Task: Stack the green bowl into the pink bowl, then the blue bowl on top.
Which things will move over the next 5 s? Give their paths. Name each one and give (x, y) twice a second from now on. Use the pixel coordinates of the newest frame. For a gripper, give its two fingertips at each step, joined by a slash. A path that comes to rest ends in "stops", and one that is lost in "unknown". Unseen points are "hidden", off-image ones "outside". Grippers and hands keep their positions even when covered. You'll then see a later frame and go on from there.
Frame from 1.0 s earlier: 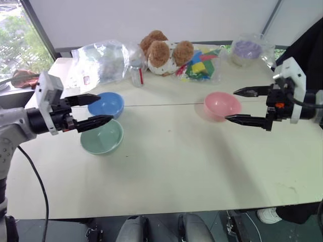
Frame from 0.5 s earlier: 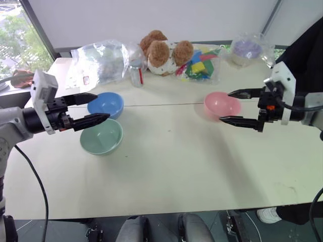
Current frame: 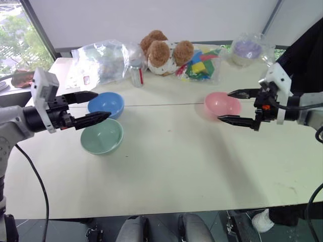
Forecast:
pink bowl: (223, 106) (223, 106) (223, 102) (173, 125) (170, 130) (173, 130) stops
green bowl: (101, 137) (101, 137) (101, 137) (101, 137) (101, 137) (100, 137) (97, 138) (127, 122) (172, 121) (177, 126) (175, 127)
left gripper: (99, 94)/(112, 113) (107, 96)/(119, 115) (105, 100)/(118, 119) (106, 98)/(119, 117) (103, 104)/(117, 123) (96, 130)/(104, 149) (101, 153)/(102, 164) (122, 132)/(128, 142) (163, 132)/(164, 140) (175, 122)/(168, 136) (151, 103)/(146, 126)
right gripper: (227, 95)/(217, 117) (218, 105)/(208, 121) (215, 108)/(211, 113) (178, 134)/(174, 144) (170, 133)/(175, 152) (181, 99)/(181, 127) (200, 97)/(197, 124) (206, 97)/(201, 123) (222, 108)/(214, 133) (227, 111)/(215, 136) (216, 107)/(206, 133)

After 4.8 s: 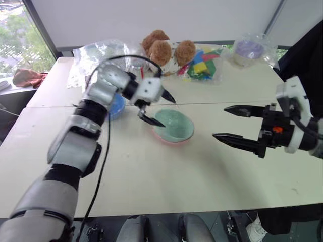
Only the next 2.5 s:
blue bowl: (108, 106) (112, 105) (108, 104) (140, 94) (173, 106) (178, 127)
left gripper: (176, 103)/(166, 127) (114, 103)/(117, 125) (113, 108)/(117, 118) (139, 103)/(143, 110) (164, 115)/(166, 123) (173, 133)/(167, 141)
right gripper: (224, 109)/(212, 135) (203, 104)/(197, 130) (209, 102)/(203, 129) (229, 101)/(221, 127) (246, 105)/(233, 130) (250, 108)/(236, 134)

